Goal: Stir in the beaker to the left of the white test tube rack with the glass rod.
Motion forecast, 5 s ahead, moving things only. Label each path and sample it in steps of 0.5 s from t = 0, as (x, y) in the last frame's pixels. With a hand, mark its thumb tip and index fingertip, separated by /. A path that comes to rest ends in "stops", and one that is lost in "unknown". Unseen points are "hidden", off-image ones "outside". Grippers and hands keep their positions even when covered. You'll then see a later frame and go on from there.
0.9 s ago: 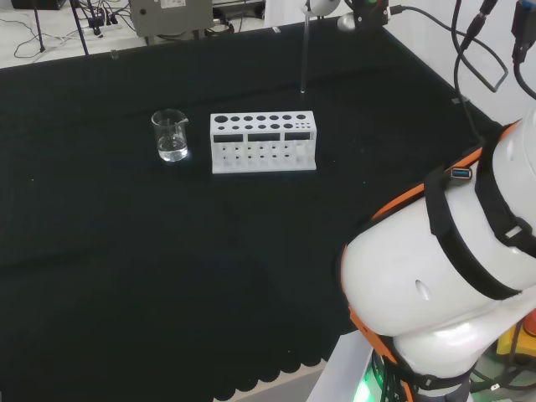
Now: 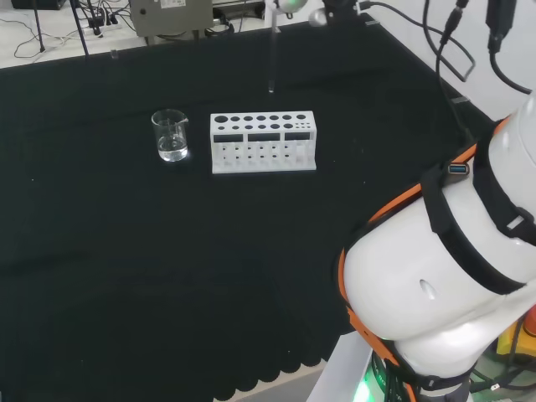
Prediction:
glass rod: (273, 44) (235, 45) (200, 47) (176, 51) (165, 61) (161, 72) (165, 85) (171, 97) (172, 100) (166, 100) (165, 96)
five-fingered robot hand: (273, 6)/(276, 0) (234, 6)/(237, 0) (198, 6)/(201, 0) (173, 9)/(175, 1) (162, 18)/(164, 9) (157, 29)/(160, 19) (160, 44)/(163, 35) (167, 57)/(170, 48) (168, 60)/(171, 51) (161, 60)/(164, 51) (160, 55)/(163, 47)

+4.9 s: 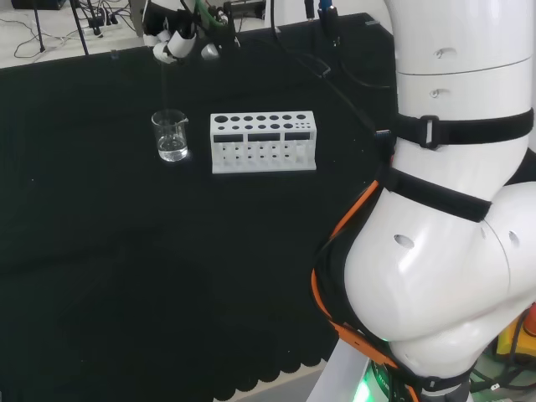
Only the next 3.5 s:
glass rod: (164, 95) (170, 99) (165, 102) (169, 100) (171, 101) (163, 104) (166, 105) (176, 105)
five-fingered robot hand: (159, 54)/(162, 46) (164, 59)/(167, 50) (160, 61)/(162, 53) (164, 60)/(167, 52) (166, 61)/(169, 52) (158, 64)/(161, 56) (161, 65)/(164, 57) (172, 65)/(175, 56)

